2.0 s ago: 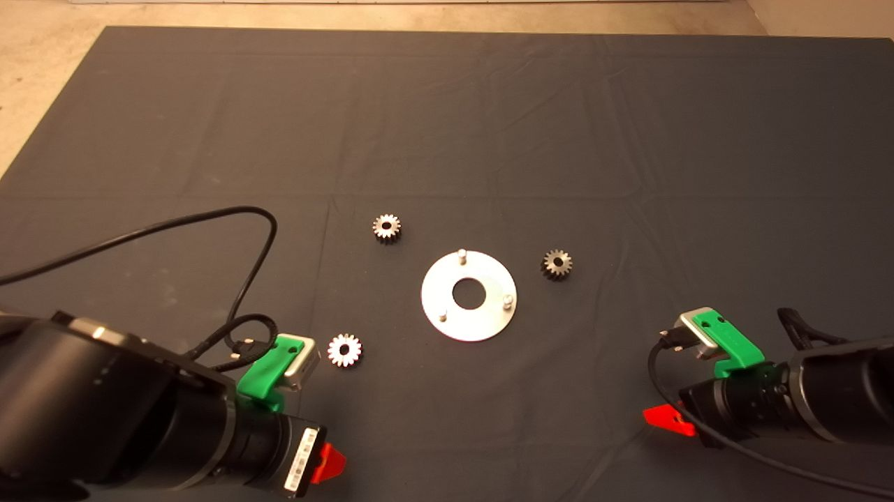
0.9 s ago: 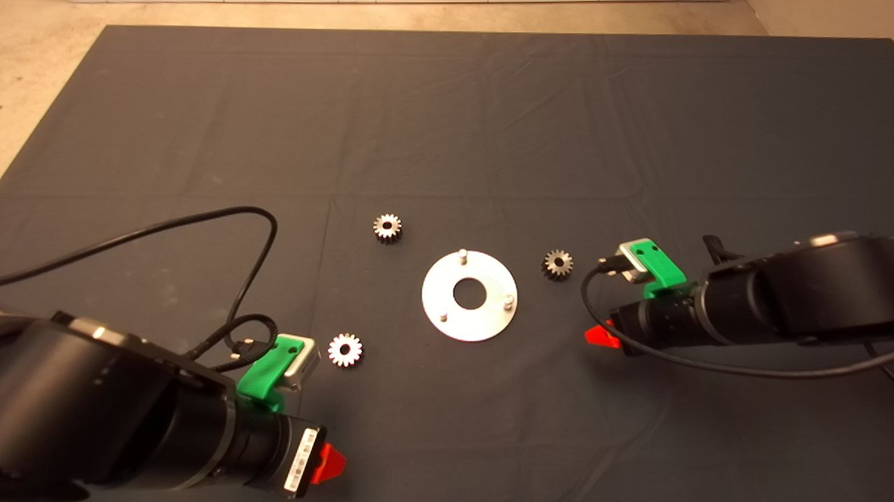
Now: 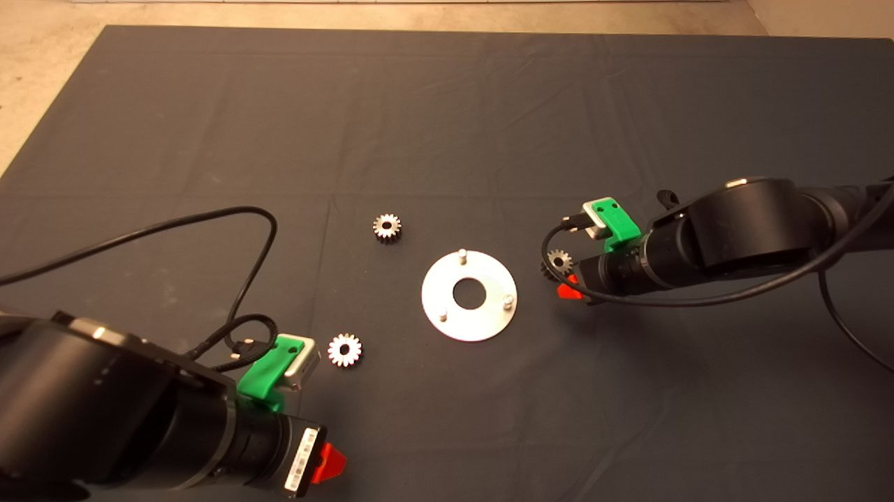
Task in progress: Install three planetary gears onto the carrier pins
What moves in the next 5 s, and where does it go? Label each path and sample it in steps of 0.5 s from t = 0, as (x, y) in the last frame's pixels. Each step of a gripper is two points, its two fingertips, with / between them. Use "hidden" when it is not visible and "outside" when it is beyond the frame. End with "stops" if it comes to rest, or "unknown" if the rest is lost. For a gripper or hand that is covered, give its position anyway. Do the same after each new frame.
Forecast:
robot's right gripper: (565, 290)/(611, 278) (559, 280)/(605, 269) (544, 272)/(589, 262) (539, 273)/(584, 264) (541, 282)/(581, 274) (546, 274)/(581, 267) (547, 273)/(578, 266) (550, 271)/(575, 266) (552, 266)/(574, 262) (553, 268)/(573, 264) (546, 279)/(564, 274)

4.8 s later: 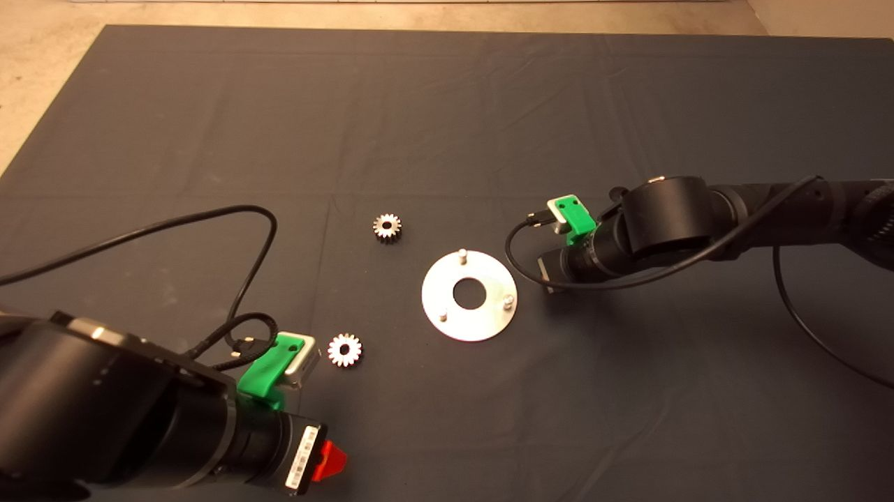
small silver gear: hidden hidden hidden (520, 278) (517, 289) hidden hidden hidden hidden hidden (507, 294)
robot's right gripper: (549, 276)/(568, 271) (544, 255)/(563, 249) (529, 269)/(549, 263) (514, 285)/(533, 278) (514, 298)/(533, 291) (510, 301)/(529, 293) (499, 301)/(517, 293) (494, 313)/(512, 303) (496, 310)/(513, 301) stops

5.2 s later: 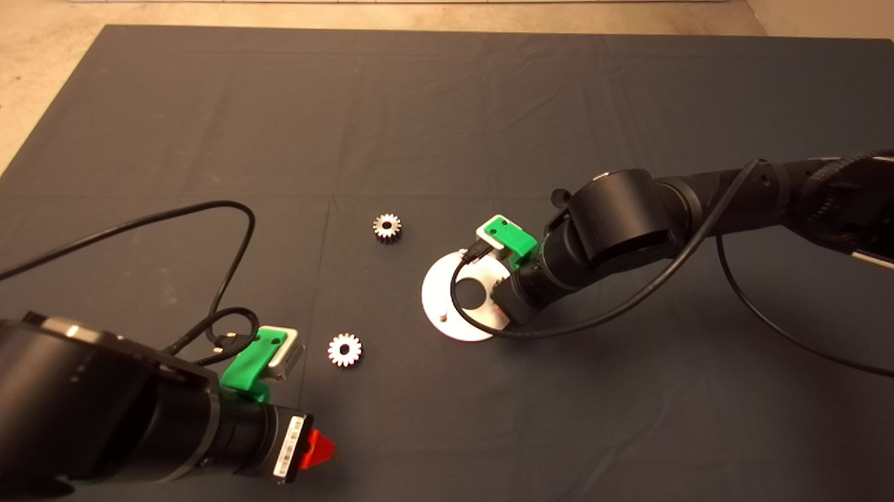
robot's right gripper: (504, 305)/(519, 292) (508, 304)/(522, 291) (508, 304)/(522, 291) (508, 305)/(522, 292) (505, 308)/(519, 294) (499, 321)/(513, 307) (500, 319)/(514, 306) (502, 319)/(515, 305) (502, 321)/(518, 305) (502, 323)/(520, 305) (506, 303)/(530, 282)

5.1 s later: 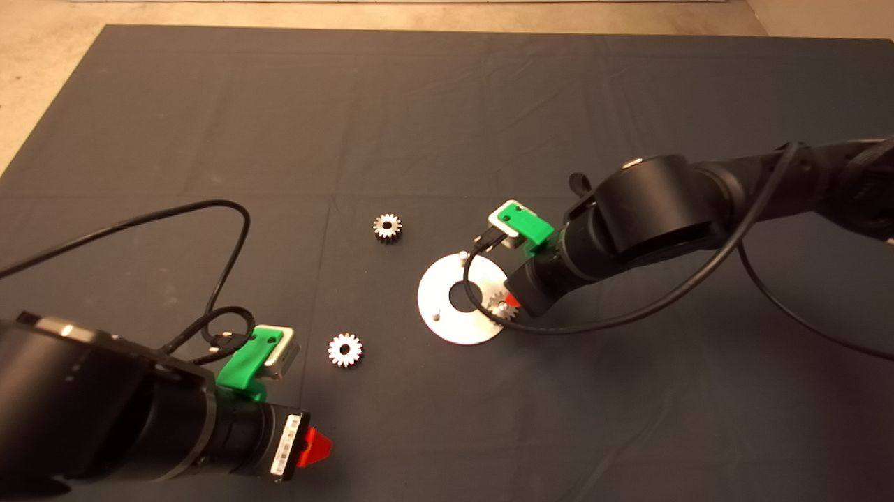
robot's left gripper: (255, 440)/(319, 448) (257, 429)/(320, 443) (269, 392)/(328, 417) (262, 365)/(314, 401) (284, 341)/(335, 372) (301, 349)/(351, 378) (306, 345)/(356, 372) (317, 341)/(364, 367) (325, 341)/(370, 367) stops
robot's right gripper: (510, 298)/(535, 277) (640, 305)/(675, 291) (708, 354)/(751, 340) (727, 392)/(772, 380) (731, 393)/(777, 381) stops

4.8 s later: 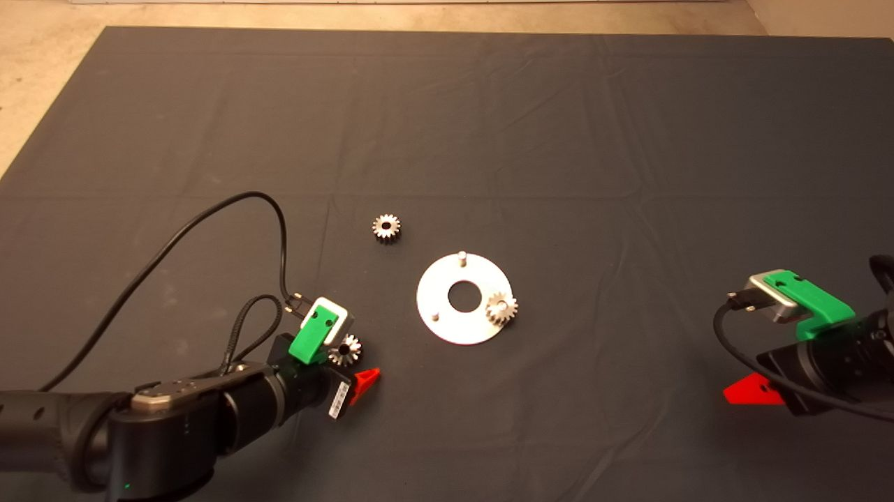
small silver gear: (344, 350) (344, 350) (344, 350) (344, 350) (344, 350) (344, 349) (343, 340) (341, 330) (366, 332) (393, 340) (402, 333)
robot's left gripper: (329, 345)/(372, 369) (329, 348)/(365, 369) (331, 349)/(363, 368) (332, 348)/(357, 364) (334, 351)/(354, 364) (335, 349)/(354, 362) (336, 346)/(352, 358) (335, 337)/(348, 347) (355, 333)/(367, 343) (389, 340)/(400, 352) (395, 331)/(406, 343)

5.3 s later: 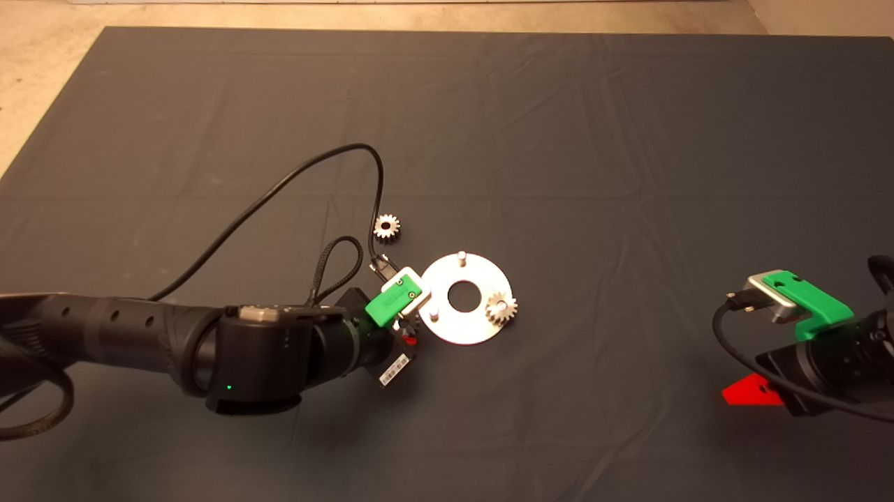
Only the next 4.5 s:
small silver gear: (405, 326) (404, 315) (414, 314) (420, 313) (426, 308) stops
robot's left gripper: (395, 322)/(405, 333) (392, 308)/(402, 319) (406, 311)/(416, 323) (411, 312)/(421, 323) (422, 307)/(432, 318) stops

